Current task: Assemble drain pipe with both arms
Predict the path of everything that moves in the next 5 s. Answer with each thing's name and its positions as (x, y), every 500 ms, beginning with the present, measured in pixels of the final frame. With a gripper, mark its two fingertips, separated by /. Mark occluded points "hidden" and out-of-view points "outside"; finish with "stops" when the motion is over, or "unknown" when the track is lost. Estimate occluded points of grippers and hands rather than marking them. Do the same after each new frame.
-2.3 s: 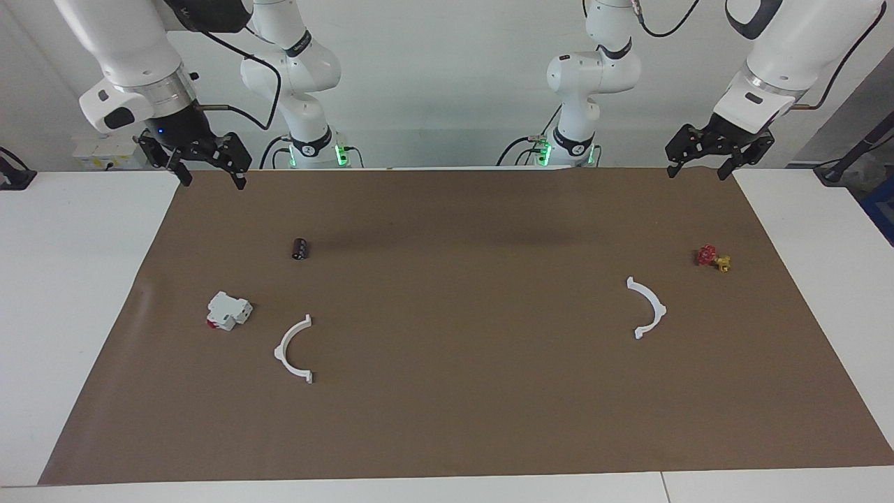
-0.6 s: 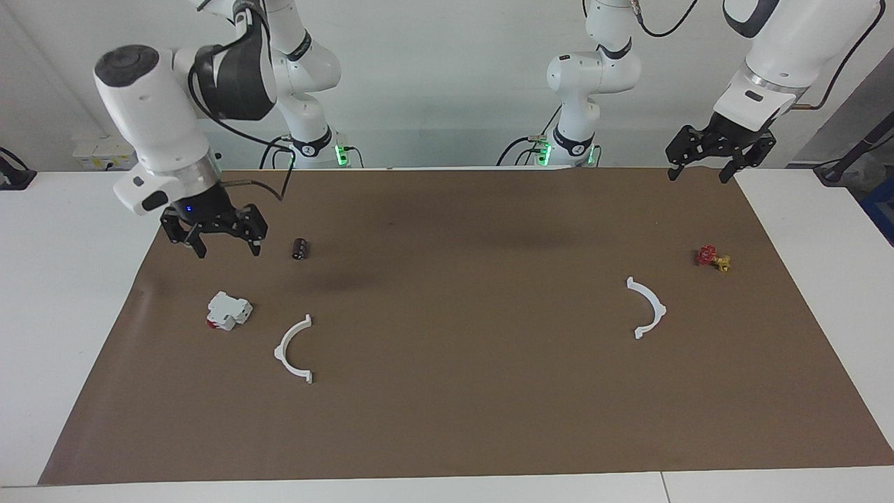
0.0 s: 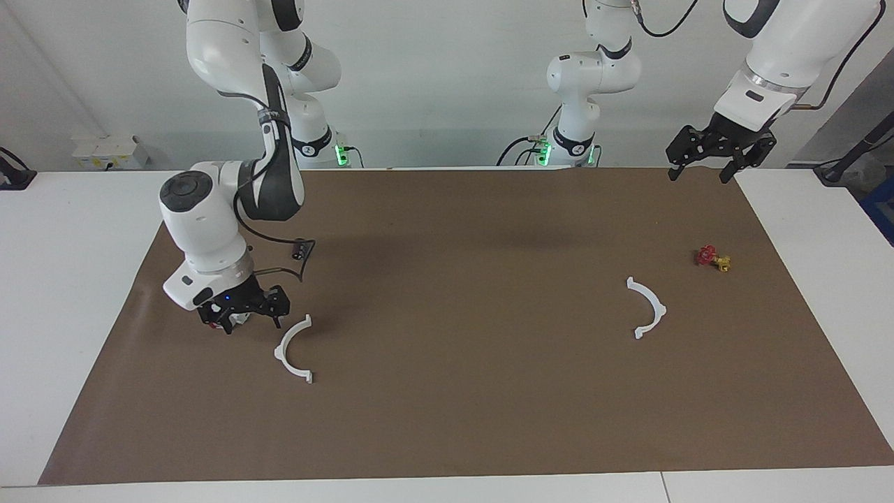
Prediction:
white half-ring pipe clamp: (292, 348) (292, 348) (292, 348) (303, 337) (362, 303) (405, 301) (446, 299) stops
robot's left gripper: (675, 176)/(723, 178) (676, 176)/(724, 178) (675, 177)/(723, 178) (676, 177)/(723, 178) (673, 187)/(720, 188) (668, 209)/(713, 210) (660, 251)/(701, 250) (654, 276)/(693, 274) (650, 302)/(687, 301) (646, 311)/(683, 310) (645, 315)/(679, 313)
robot's right gripper: (231, 331)/(277, 326) (256, 360)/(297, 349) (273, 362)/(288, 357) (279, 355)/(288, 352) (342, 317)/(351, 314) (410, 305)/(419, 303) (430, 308)/(438, 306) (433, 304)/(441, 302) (433, 304)/(442, 302) (419, 304)/(454, 296) (365, 302)/(408, 299)

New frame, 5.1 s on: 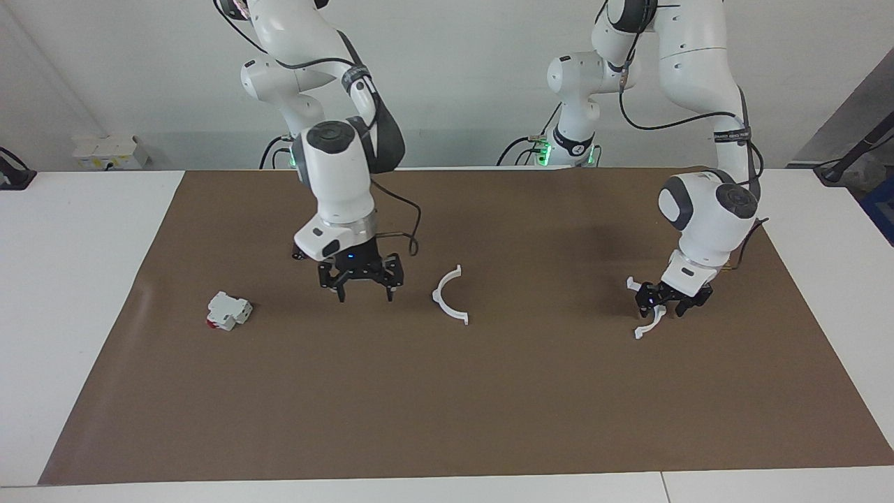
white half-ring pipe clamp: (648, 307) (647, 311) (639, 311) (592, 304) (525, 299) (494, 296) (485, 296) stops
robot's left gripper: (646, 315)/(679, 313) (651, 315)/(678, 314) (660, 315)/(668, 315) (603, 309)/(611, 310) (530, 300)/(539, 300) (500, 300)/(508, 300) (491, 301)/(500, 301) (488, 300)/(496, 300) (485, 298)/(495, 298) (473, 294)/(511, 296) (535, 271)/(577, 268)
robot's right gripper: (341, 299)/(385, 299) (241, 270)/(286, 277) (180, 206)/(230, 211) (174, 178)/(226, 182) (178, 179)/(229, 183) (164, 179)/(215, 182) stops

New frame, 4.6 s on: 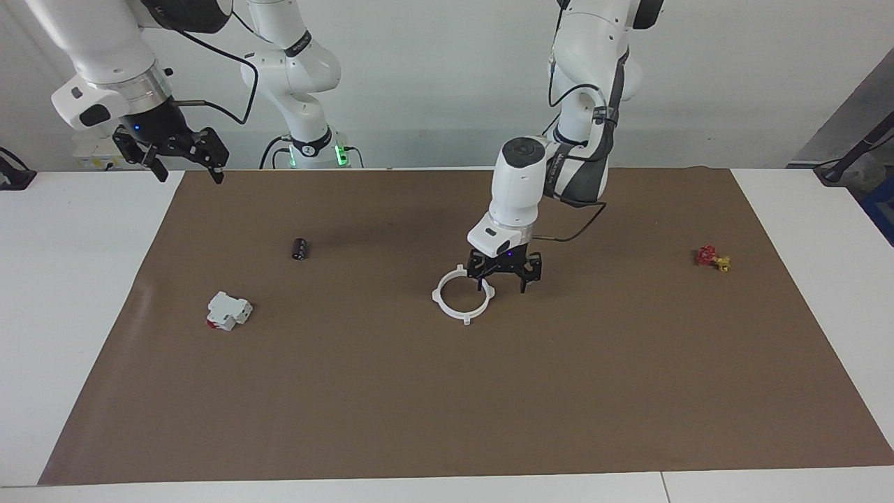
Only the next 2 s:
robot's left gripper: (482, 288)/(522, 290) (551, 266)/(594, 264) (625, 237)/(669, 239) (664, 199)/(711, 201) (685, 179)/(733, 180)

